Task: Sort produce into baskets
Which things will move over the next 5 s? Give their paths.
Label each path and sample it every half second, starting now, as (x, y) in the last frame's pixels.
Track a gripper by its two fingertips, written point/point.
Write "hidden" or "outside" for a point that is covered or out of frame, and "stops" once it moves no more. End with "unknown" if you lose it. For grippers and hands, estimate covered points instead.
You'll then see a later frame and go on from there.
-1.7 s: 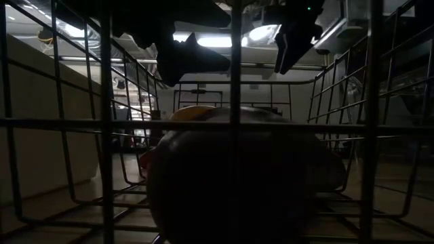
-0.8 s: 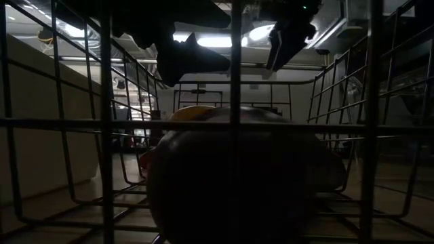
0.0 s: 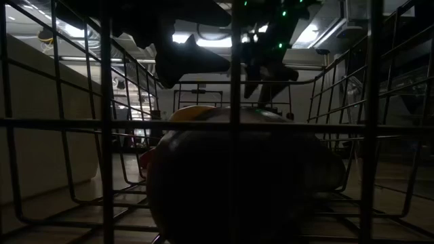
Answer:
red bell pepper: hidden hidden hidden hidden hidden hidden hidden (245, 106) (247, 66) (262, 21) (275, 11)
robot's left gripper: (231, 67)/(232, 26) (232, 67)/(232, 27) (232, 69)/(232, 29) (232, 69)/(232, 29) (232, 69)/(232, 29) (232, 69)/(233, 29) (232, 67)/(233, 27) (236, 60)/(237, 17) (234, 35)/outside (215, 21)/outside (214, 20)/outside
robot's right gripper: (259, 108)/(247, 98) (261, 124)/(247, 114) (260, 132)/(241, 121) (255, 133)/(237, 122) (253, 134)/(235, 124) (257, 148)/(239, 138) (256, 146)/(242, 138) (256, 121)/(244, 116) (255, 65)/(240, 65) (281, 18)/(253, 30) outside/(259, 15)

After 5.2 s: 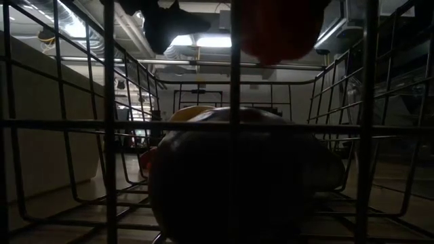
red bell pepper: (279, 16) (271, 68) (261, 67) (254, 71) (262, 92) (269, 113) (278, 123) stops
robot's left gripper: (211, 27)/outside (203, 41)/(195, 3) (201, 46)/(193, 10) (201, 45)/(193, 10) (201, 45)/(192, 10) (203, 47)/(197, 12) (212, 53)/(214, 25) (208, 56)/(217, 33) (176, 100)/(191, 85) (182, 103)/(198, 87) (171, 123)/(190, 114)
robot's right gripper: (307, 21)/(257, 38) (302, 80)/(253, 83) (289, 81)/(242, 84) (287, 77)/(239, 82) (295, 77)/(240, 83) (302, 38)/(251, 52) outside/(269, 17) (287, 29)/(266, 38) (265, 75)/(257, 76) (251, 66)/(246, 69) (252, 66)/(246, 70)

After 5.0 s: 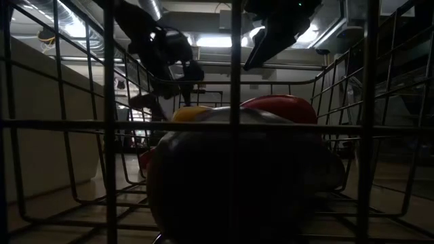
dark green zucchini: hidden hidden hidden hidden hidden hidden (185, 84) (180, 49) (184, 51) (184, 71) (185, 80)
robot's left gripper: (171, 125)/(191, 116) (172, 142)/(193, 134) (173, 150)/(194, 142) (170, 154)/(191, 147) (176, 152)/(188, 147) (181, 129)/(193, 122) (192, 79)/(201, 67) (185, 56)/(196, 38) (186, 56)/(197, 35) (196, 87)/(208, 67) (196, 85)/(205, 65)

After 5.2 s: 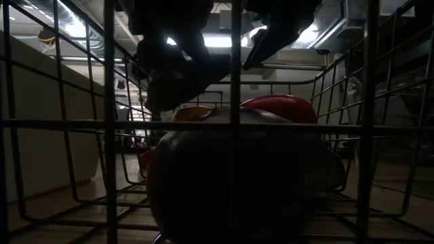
red bell pepper: (278, 123) (278, 123) (281, 123) (281, 123) (281, 123) (284, 122) (288, 122) stops
dark green zucchini: (186, 81) (189, 85) (178, 130) stops
robot's left gripper: (198, 86)/(207, 67) (199, 90)/(210, 65) (202, 82)/(212, 52) (203, 39)/(207, 2) (199, 18)/outside (197, 21)/outside (196, 23)/outside (195, 24)/outside (196, 24)/outside (200, 31)/outside (197, 39)/(198, 11)
robot's right gripper: (253, 62)/(245, 69) (253, 62)/(245, 69) (254, 64)/(256, 77) (251, 93)/(258, 110) (246, 121)/(256, 137) (243, 140)/(254, 155) (248, 155)/(256, 162) (254, 137)/(258, 145) (253, 65)/(255, 80) (261, 12)/(254, 37) (247, 18)/(240, 43)

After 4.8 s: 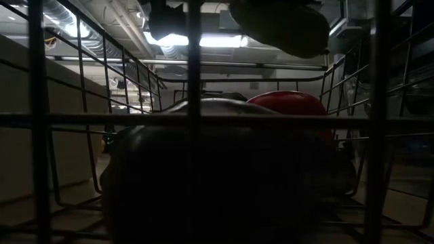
green cucumber: (281, 26) (276, 60) (277, 65) (266, 89) (244, 104) (239, 106) stops
robot's left gripper: (200, 36)/(201, 7) (188, 47)/(188, 22) (185, 50)/(184, 25) (186, 50)/(184, 25) (186, 50)/(184, 25) (189, 56)/(191, 35) (183, 80)/(192, 68) (175, 96)/(176, 89) (168, 116)/(161, 111) (179, 128)/(172, 125) (178, 136)/(172, 132)
robot's right gripper: (252, 3)/(244, 30) (244, 47)/(238, 68) (244, 52)/(238, 72) (245, 50)/(238, 75) (249, 46)/(240, 78) (269, 5)/(254, 43) (278, 37)/(271, 57) (281, 49)/(273, 64) stops

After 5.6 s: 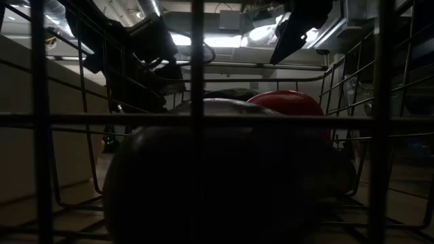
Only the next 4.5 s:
tan ginger root: hidden hidden hidden hidden hidden (187, 9) (193, 35) (200, 60) (201, 64) (199, 73)
robot's left gripper: (178, 155)/(172, 153) (179, 156)/(174, 155) (184, 150)/(180, 149) (186, 109)/(184, 104) (192, 37)/(189, 15) (195, 12)/outside (210, 66)/(203, 45) (210, 72)/(202, 54) (209, 77)/(202, 60) (211, 79)/(206, 60)

